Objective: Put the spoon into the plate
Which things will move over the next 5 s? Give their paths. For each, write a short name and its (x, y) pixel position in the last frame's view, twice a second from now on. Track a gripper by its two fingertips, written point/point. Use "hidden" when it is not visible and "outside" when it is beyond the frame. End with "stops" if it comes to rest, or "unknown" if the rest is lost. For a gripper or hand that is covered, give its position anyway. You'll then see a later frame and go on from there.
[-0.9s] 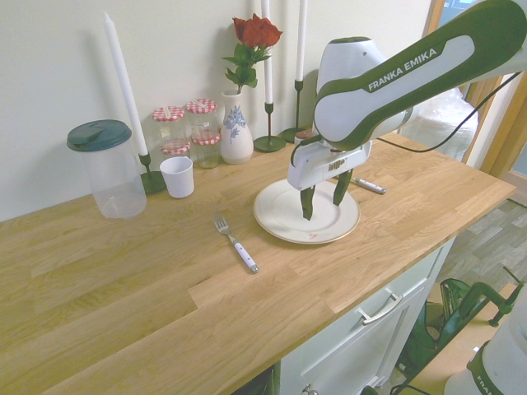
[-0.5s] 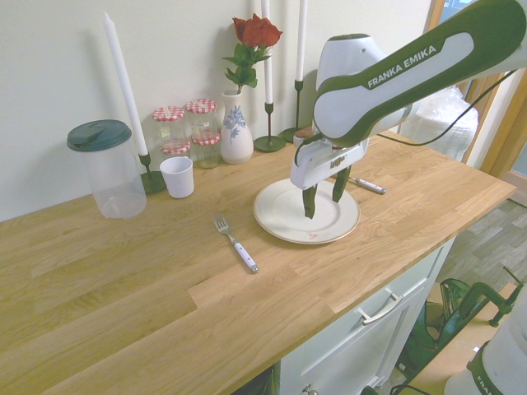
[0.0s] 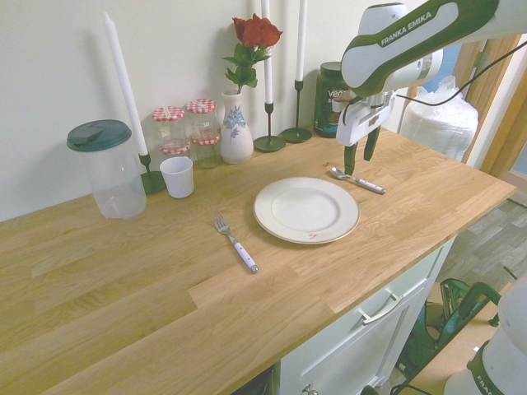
white-handled spoon: (359, 181) (359, 181) (359, 181) (358, 180) (357, 179) (345, 172) (331, 170) (307, 198) (294, 211) (295, 210) (300, 208)
gripper: (367, 157)/(350, 171) (375, 169)/(359, 181) (374, 176)/(358, 188) (372, 181)/(364, 186) (366, 180)/(364, 181) (364, 166)/(363, 167) (334, 177)/(333, 177) (308, 205)/(307, 205) (302, 214)/(300, 215) (301, 209)/(299, 210) (306, 185)/(298, 189)

